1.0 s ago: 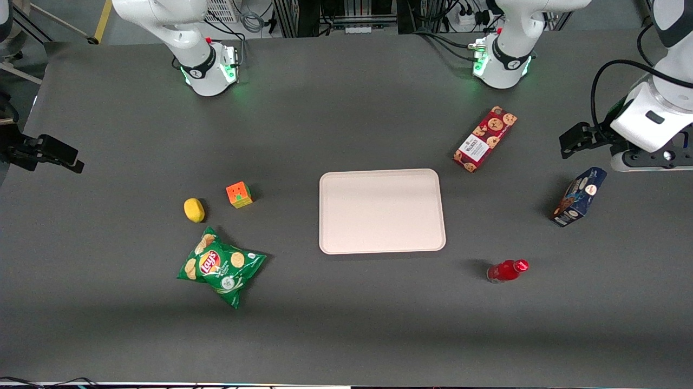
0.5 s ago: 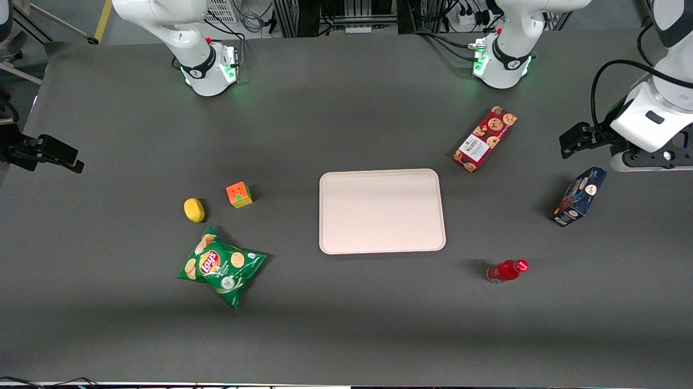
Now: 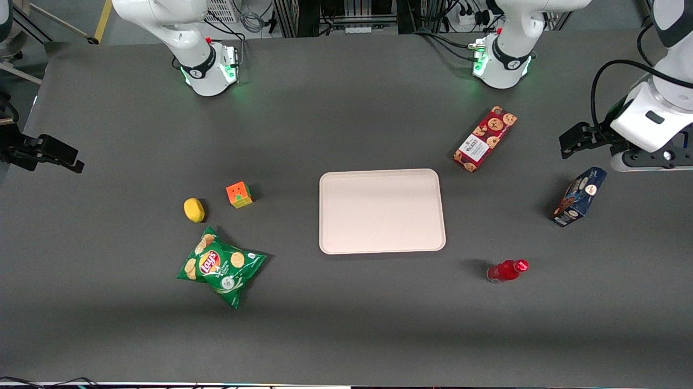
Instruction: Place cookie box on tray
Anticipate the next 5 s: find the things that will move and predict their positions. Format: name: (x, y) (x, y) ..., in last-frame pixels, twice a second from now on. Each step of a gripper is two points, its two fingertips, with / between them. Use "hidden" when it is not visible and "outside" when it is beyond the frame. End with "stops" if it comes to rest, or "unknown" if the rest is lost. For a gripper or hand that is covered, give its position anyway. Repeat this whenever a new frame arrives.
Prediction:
right gripper: (617, 161)/(669, 161) (617, 161)/(669, 161) (610, 159)/(660, 163) (596, 157)/(637, 169) (594, 157)/(631, 168) (587, 165)/(620, 176) (581, 174)/(612, 185) (578, 180)/(606, 191) (573, 184)/(601, 195) (572, 187)/(595, 196) (579, 191)/(595, 199)

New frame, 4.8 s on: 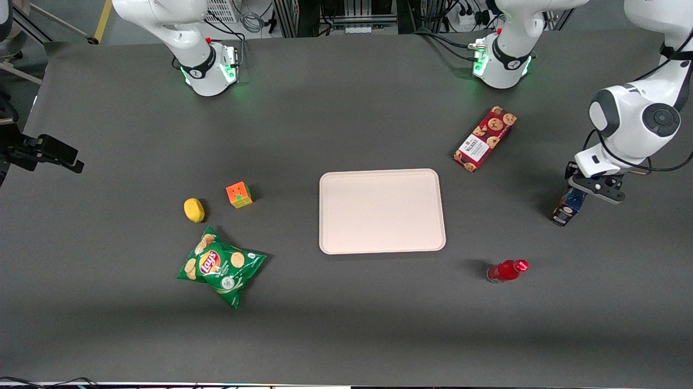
blue cookie box: (575, 197) (580, 200) (650, 187) (635, 180) (539, 179) (458, 181) (435, 198) (433, 206) stops
right gripper: (575, 188)/(590, 196) (586, 196)/(602, 203) (659, 179)/(679, 188) (648, 175)/(669, 183) (548, 173)/(567, 177) (461, 176)/(478, 176) (433, 197)/(446, 197) (430, 212)/(443, 212) (430, 215)/(443, 215) (429, 215)/(447, 215) (427, 216)/(454, 220)

